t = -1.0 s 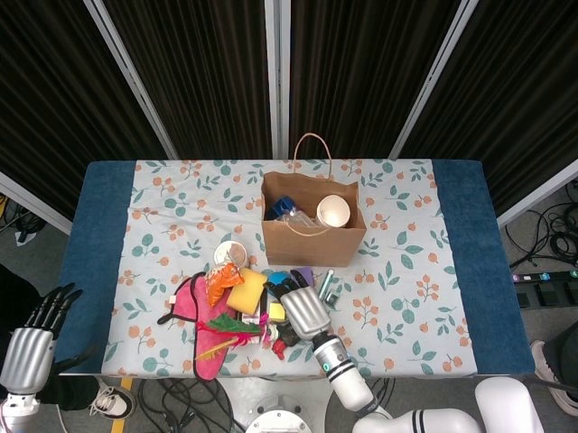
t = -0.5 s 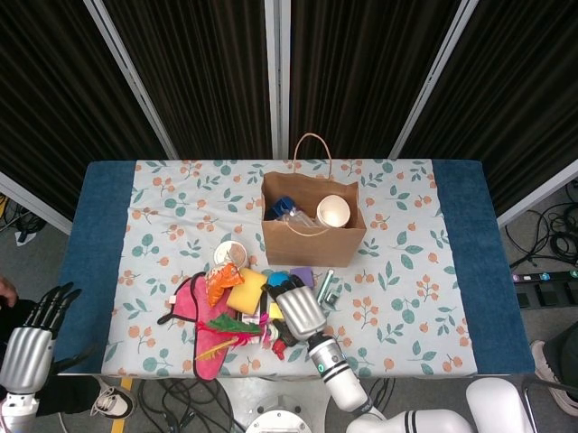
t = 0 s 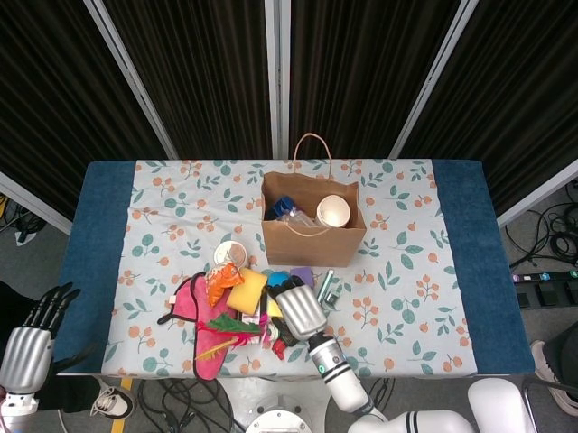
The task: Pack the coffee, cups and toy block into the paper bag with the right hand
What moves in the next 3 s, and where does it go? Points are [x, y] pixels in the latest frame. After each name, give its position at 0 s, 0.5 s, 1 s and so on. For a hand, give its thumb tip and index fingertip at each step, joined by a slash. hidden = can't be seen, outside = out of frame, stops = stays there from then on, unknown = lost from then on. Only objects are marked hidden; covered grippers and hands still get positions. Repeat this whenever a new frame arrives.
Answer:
small yellow toy block: [276, 309] [259, 295] [288, 226] [339, 190] [332, 215] stops
left robot hand: [93, 347]/[79, 290] [96, 349]/[82, 291] [97, 351]/[85, 292] [97, 351]/[85, 292] [97, 351]/[86, 292] [100, 351]/[90, 293] [104, 350]/[94, 294]
right robot hand: [274, 319]/[268, 291] [255, 308]/[243, 276] [285, 241]/[270, 211] [333, 202]/[331, 170] [347, 220]/[349, 159] [419, 253]/[425, 193] [486, 299]/[496, 242]

